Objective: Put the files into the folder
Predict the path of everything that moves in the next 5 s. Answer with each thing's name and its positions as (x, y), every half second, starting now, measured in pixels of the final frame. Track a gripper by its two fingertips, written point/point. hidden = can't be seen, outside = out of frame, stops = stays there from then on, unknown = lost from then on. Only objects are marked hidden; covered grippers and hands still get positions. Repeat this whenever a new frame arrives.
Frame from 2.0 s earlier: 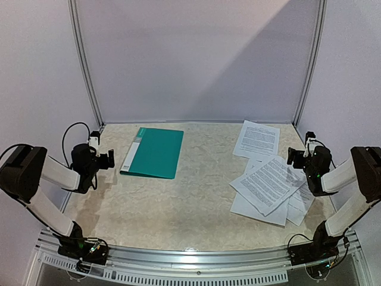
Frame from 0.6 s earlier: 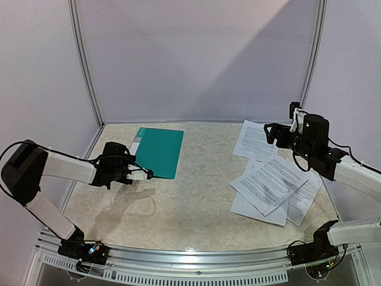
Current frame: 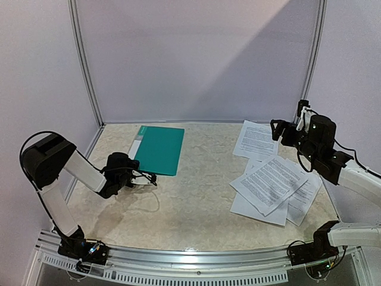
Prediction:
green folder: (155, 150) (155, 150) (155, 150) (155, 150) (156, 148) (156, 148) (155, 147) (155, 147) (155, 148) (157, 154) (159, 165)
robot's left gripper: (138, 161)/(136, 172) (141, 156)/(139, 168) (141, 160)/(139, 171) (141, 161)/(140, 171) (142, 156)/(141, 166) (143, 152)/(143, 152) (137, 133)/(137, 134) (133, 140)/(133, 140) (133, 142)/(133, 142) (120, 135)/(123, 138) (85, 134)/(101, 142)
robot's right gripper: (271, 122)/(292, 126) (271, 120)/(292, 124) (272, 120)/(292, 124) (272, 121)/(292, 125) (272, 122)/(292, 126) (270, 123)/(290, 127) (222, 141)/(237, 151) (173, 156)/(185, 169) (163, 158)/(166, 164) (167, 163)/(167, 163) (183, 152)/(183, 152)

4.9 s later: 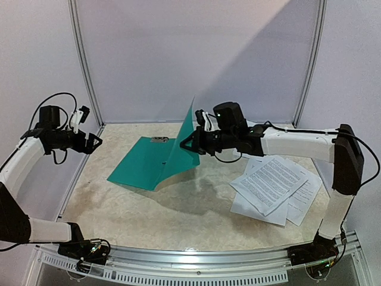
green folder: (160, 160) (159, 192) (165, 199) (166, 202) stops
robot's left gripper: (86, 134)/(102, 141) (97, 140)/(110, 152) (124, 161)/(133, 177) (143, 154)/(151, 169) (148, 158)/(157, 170) (147, 161)/(156, 175) (147, 160)/(157, 174) (148, 159)/(157, 173) (150, 156)/(159, 172) (153, 154)/(161, 170) (153, 153)/(161, 170)
robot's right gripper: (180, 146)/(180, 146) (199, 187)/(199, 188) (208, 194)/(217, 197) (216, 153)/(229, 150) (170, 209)/(169, 198) (169, 209)/(167, 204) (168, 208)/(167, 205) (169, 206)/(169, 205) stops

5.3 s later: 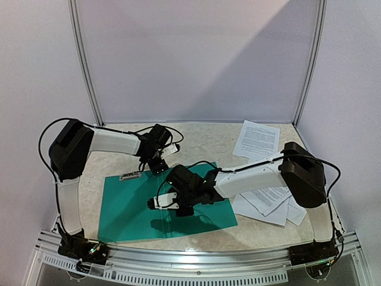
green folder: (166, 202) (166, 202) (166, 202) (172, 202) stops
robot's left gripper: (153, 152)/(161, 170) (153, 152)/(161, 170) (154, 152)/(161, 170) (154, 152)/(161, 170) (154, 152)/(161, 170) (151, 158)/(157, 173) (137, 171)/(140, 186) (137, 168)/(139, 178) (137, 173)/(138, 177) stops
robot's right gripper: (172, 208)/(172, 208) (174, 210)/(174, 210) (174, 209)/(174, 208) (179, 205)/(179, 204) (181, 206)/(181, 206) stops

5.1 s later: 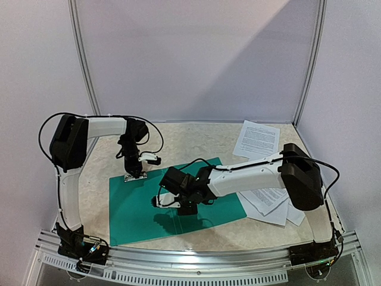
robot's left gripper: (136, 174)/(136, 177) (136, 174)/(136, 177) (136, 174)/(136, 177) (136, 174)/(136, 177) (134, 172)/(134, 178) (133, 169)/(133, 178) (133, 167)/(133, 178) (136, 157)/(137, 170) (175, 138)/(178, 154) (241, 171)/(246, 187) (242, 184)/(250, 196)
robot's right gripper: (183, 203)/(183, 203) (184, 205)/(184, 204) (184, 200)/(184, 200) (181, 195)/(181, 195) (174, 188)/(174, 184) (184, 175)/(186, 167) (263, 179)/(276, 181) (283, 181)/(296, 194) (283, 181)/(294, 196) (285, 175)/(293, 191) (290, 171)/(295, 185)

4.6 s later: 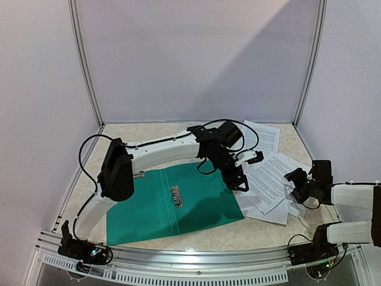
densely printed paper sheet: (270, 182) (270, 181) (271, 181) (271, 181) (271, 180) (271, 179) (271, 178) (271, 174) (283, 136) (230, 132) (220, 175)
robot's left gripper: (242, 175)/(247, 189) (243, 183)/(250, 195) (242, 183)/(249, 195) (242, 183)/(249, 195) (242, 183)/(249, 195) (242, 183)/(249, 196) (242, 183)/(248, 196) (243, 182)/(249, 196) (218, 149)/(220, 170) (146, 143)/(151, 158) (159, 167)/(161, 183)
robot's right gripper: (285, 175)/(292, 191) (291, 169)/(296, 183) (290, 175)/(296, 189) (289, 178)/(296, 193) (287, 171)/(292, 186) (289, 163)/(293, 177) (283, 171)/(287, 182) (280, 176)/(280, 176) (295, 129)/(295, 129) (229, 118)/(229, 118) (224, 165)/(224, 165)

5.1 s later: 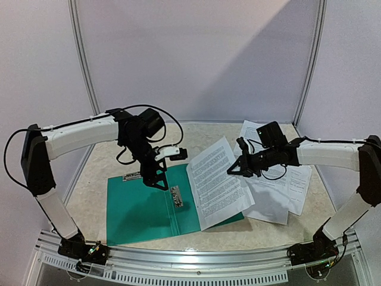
densely printed paper sheet: (219, 184) (217, 193) (216, 195) (215, 196) (214, 196) (214, 196) (214, 197) (214, 198) (211, 196) (207, 194) (203, 194)
robot's left gripper: (166, 171)/(167, 189) (172, 188)/(173, 195) (171, 187)/(171, 188) (169, 173)/(169, 175) (169, 167)/(170, 178) (173, 183)/(172, 195) (170, 176)/(170, 186) (170, 173)/(173, 183) (160, 164)/(164, 176) (129, 190)/(131, 202) (129, 190)/(131, 203)
robot's right gripper: (228, 172)/(228, 172) (229, 182)/(229, 182) (228, 184)/(228, 184) (228, 185)/(228, 185) (227, 185)/(227, 185) (227, 185)/(227, 185) (227, 186)/(227, 186) (227, 187)/(227, 187) (225, 186)/(225, 186) (220, 186)/(220, 186) (214, 186)/(214, 186)

